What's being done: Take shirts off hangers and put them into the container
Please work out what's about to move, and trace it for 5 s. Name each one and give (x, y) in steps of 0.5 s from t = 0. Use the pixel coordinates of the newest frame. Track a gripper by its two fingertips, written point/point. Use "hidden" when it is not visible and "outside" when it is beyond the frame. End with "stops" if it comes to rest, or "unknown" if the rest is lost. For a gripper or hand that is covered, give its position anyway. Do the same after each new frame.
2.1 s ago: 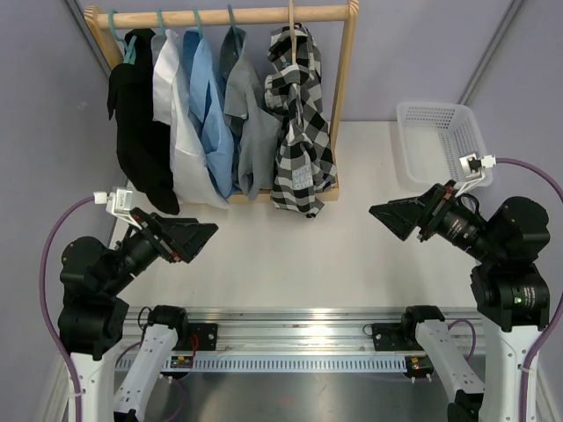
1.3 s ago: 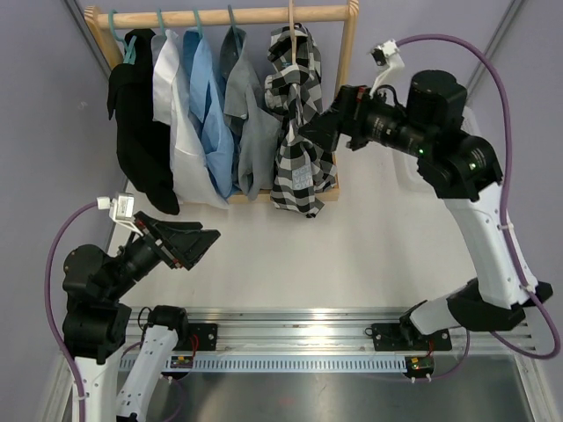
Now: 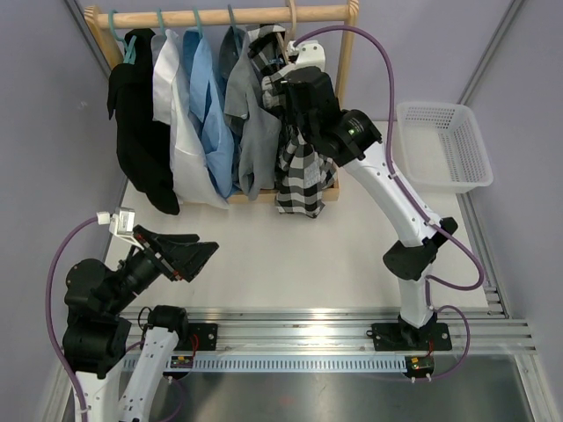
black and white checkered shirt: (297, 123) (302, 121) (311, 126) (326, 187) (339, 239) (340, 241) (341, 243) (340, 242) (336, 236) (333, 206) (324, 223)
beige hanger: (292, 72) (304, 63) (320, 67) (320, 133) (320, 189) (320, 190) (320, 191) (319, 189) (315, 183) (313, 162) (302, 173)
grey shirt: (250, 116) (250, 116) (250, 116) (249, 117) (248, 118) (248, 118) (248, 118) (247, 117) (245, 114) (241, 109) (239, 107)
robot's left gripper: (198, 235)/(217, 242) (200, 238)/(218, 244) (199, 238)/(217, 243) (202, 219)/(215, 228) (210, 187)/(223, 197) (295, 184)/(325, 200) (299, 169)/(332, 181) (327, 173)/(330, 174) (317, 148)/(322, 150) (308, 116)/(314, 118) (296, 133)/(301, 135)
robot's right gripper: (297, 102)/(298, 102) (312, 100)/(314, 100) (330, 101)/(332, 101) (379, 197)/(380, 197) (349, 228)/(350, 227) (345, 226)/(346, 225) (354, 230)/(355, 230) (356, 232)/(357, 232) (369, 230)/(396, 215) (369, 240)/(398, 227) (377, 240)/(407, 226)

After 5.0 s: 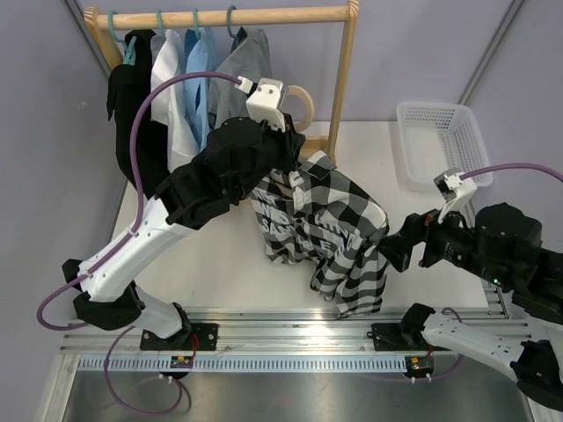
black and white checkered shirt: (324, 225) (327, 229) (328, 224) (327, 214) (328, 207) (339, 213) (329, 226) (331, 240) (332, 255) (331, 260) (330, 259)
beige hanger: (301, 174) (310, 179) (312, 175) (303, 161) (285, 145) (255, 144) (235, 166) (265, 204) (296, 243) (314, 256) (325, 247)
grey shirt: (239, 107) (241, 109) (241, 109) (239, 109) (237, 109) (243, 109) (246, 110) (246, 113) (246, 116) stops
robot's left gripper: (296, 134)/(301, 135) (309, 140)/(314, 142) (311, 138)/(316, 139) (289, 113)/(294, 114) (280, 109)/(285, 109) (230, 112)/(235, 111) (221, 135)/(225, 134) (298, 190)/(301, 190) (327, 202)/(329, 204) (316, 218)/(320, 221) (333, 206)/(338, 210)
robot's right gripper: (375, 241)/(404, 227) (368, 249)/(389, 235) (368, 241)/(370, 240) (393, 244)/(397, 242) (407, 243)/(407, 243) (473, 220)/(473, 220) (446, 226)/(446, 226) (407, 228)/(407, 228) (357, 228)/(392, 225) (391, 216)/(422, 210) (354, 256)/(377, 247)

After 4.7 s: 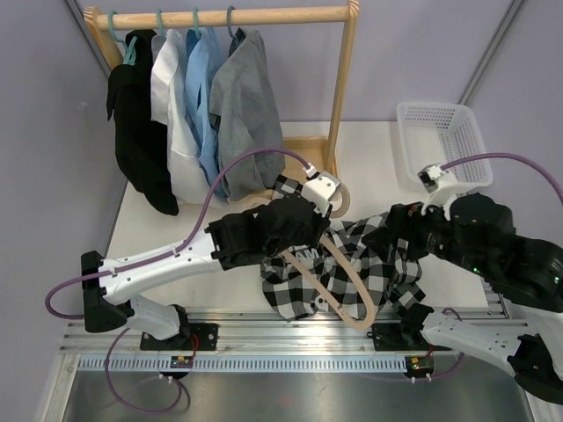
beige hanger: (317, 253) (330, 243) (334, 224) (332, 189) (317, 126) (314, 86) (322, 69) (321, 72) (320, 74) (319, 77) (318, 79)
robot's left gripper: (324, 218)/(328, 221) (338, 203)/(342, 206) (319, 185)/(354, 207) (238, 226)/(274, 241) (266, 283)/(303, 301) (268, 288)/(305, 302) (269, 288)/(305, 302) (269, 288)/(305, 301) (279, 287)/(314, 311) (249, 206)/(285, 218) (226, 217)/(258, 223)
robot's right gripper: (364, 237)/(392, 229) (351, 263)/(367, 257) (360, 257)/(360, 257) (353, 212)/(354, 211) (333, 153)/(334, 153) (324, 115)/(325, 115) (328, 97)/(329, 97) (307, 109)/(343, 107) (378, 166)/(416, 164) (342, 257)/(374, 253) (325, 257)/(357, 254)

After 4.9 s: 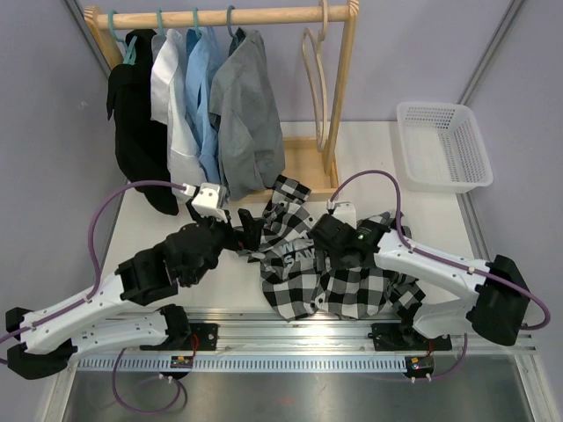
black and white checkered shirt: (330, 259) (324, 262) (319, 265) (323, 258) (372, 211) (419, 132) (447, 67) (462, 73) (452, 112) (442, 135) (438, 143)
robot's left gripper: (228, 211)/(262, 218) (216, 228)/(246, 232) (215, 234)/(244, 238) (211, 236)/(238, 240) (214, 239)/(240, 244) (209, 241)/(235, 245) (208, 244)/(234, 247) (213, 247)/(240, 250) (226, 249)/(253, 252) stops
robot's right gripper: (326, 263)/(358, 259) (319, 236)/(348, 235) (306, 257)/(331, 256) (327, 256)/(327, 256) (400, 188)/(401, 188) (453, 76)/(453, 76) outside outside (478, 90)/(478, 91) (441, 121)/(441, 121) (428, 154)/(428, 154)

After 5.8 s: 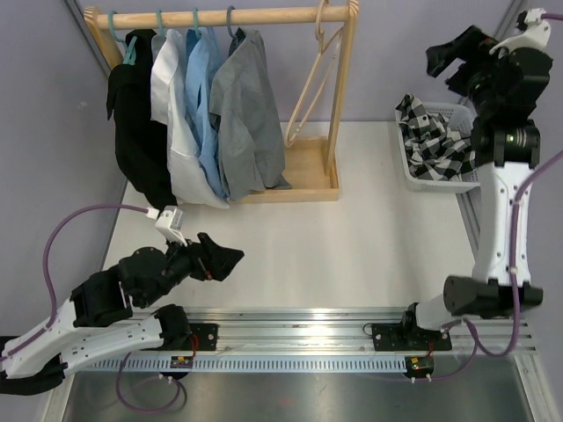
grey shirt: (246, 118) (246, 118) (246, 118) (246, 118) (246, 118) (246, 118) (247, 118) (249, 117) (254, 115) (289, 157) (322, 237)
blue-grey hanger: (237, 69) (237, 69) (237, 69) (237, 69) (237, 69) (237, 69) (237, 69) (241, 66) (247, 61) (283, 105) (300, 177)
robot's left gripper: (217, 247)/(242, 251) (212, 242)/(236, 248) (212, 238)/(236, 245) (212, 238)/(235, 246) (212, 242)/(234, 249) (217, 247)/(237, 255) (211, 250)/(229, 257) (211, 254)/(229, 260) (211, 255)/(229, 260) (208, 248)/(227, 255) (238, 207)/(262, 219)
robot's right gripper: (429, 51)/(460, 66) (373, 170)/(396, 159) (352, 161)/(367, 148) (251, 156)/(274, 135) (217, 127)/(252, 116) (210, 99)/(248, 96) (218, 100)/(244, 99) (246, 99)/(251, 99) (255, 84)/(260, 83) (295, 147)/(300, 145) (345, 210)/(349, 208)

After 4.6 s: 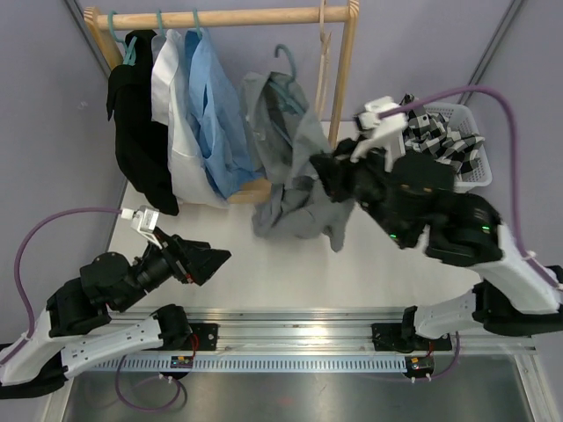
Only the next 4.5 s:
grey shirt: (296, 165) (326, 248) (332, 266) (331, 265) (326, 259) (303, 233) (296, 228) (289, 223) (287, 223) (310, 259)
blue-grey hanger: (290, 114) (302, 187) (304, 203) (304, 203) (304, 200) (284, 174) (273, 163) (263, 152) (262, 153) (319, 231)
robot's left gripper: (210, 244)/(230, 252) (246, 201)/(272, 213) (280, 178)/(312, 193) (302, 174)/(326, 184) (310, 177)/(311, 177) (293, 140)/(294, 141) (295, 126)/(296, 126) (278, 114)/(279, 114) (203, 92)/(204, 92) (295, 177)/(296, 178)
robot's right gripper: (314, 155)/(319, 153) (339, 219)/(343, 216) (337, 230)/(340, 228) (339, 231)/(342, 228) (350, 231)/(354, 227) (352, 230)/(369, 214) (340, 241)/(365, 218) (356, 238)/(356, 238) (376, 244)/(376, 244) (387, 240)/(387, 240)

